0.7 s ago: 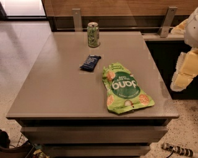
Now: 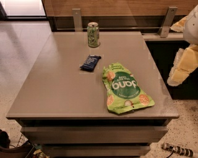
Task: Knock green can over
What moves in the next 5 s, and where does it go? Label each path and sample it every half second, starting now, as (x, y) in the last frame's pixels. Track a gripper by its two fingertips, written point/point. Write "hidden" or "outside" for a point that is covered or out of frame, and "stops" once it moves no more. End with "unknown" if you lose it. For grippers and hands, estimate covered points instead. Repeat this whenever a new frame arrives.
robot gripper: (170, 83)/(170, 28) (156, 62)/(168, 12) (137, 47)/(155, 6) (120, 40)/(139, 7) (110, 41)/(130, 14) (110, 40)/(129, 15) (108, 40)/(126, 18) (105, 40)/(123, 22) (100, 40)/(118, 22) (96, 40)/(114, 23) (93, 41)/(110, 25)

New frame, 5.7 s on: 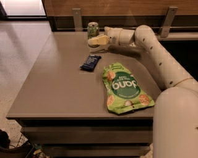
green soda can: (93, 35) (93, 35) (92, 35) (92, 34) (96, 32) (101, 29) (102, 30) (103, 33) (104, 35) (103, 38) (100, 41)
robot gripper: (89, 42)/(105, 28) (86, 39)/(95, 31) (86, 38)/(91, 31) (86, 37)/(91, 31) (90, 35)/(94, 30) (95, 34)/(98, 28) (97, 35)/(100, 30) (97, 38)/(101, 32) (99, 41)/(102, 35) (98, 44)/(102, 38) (96, 47)/(99, 41)

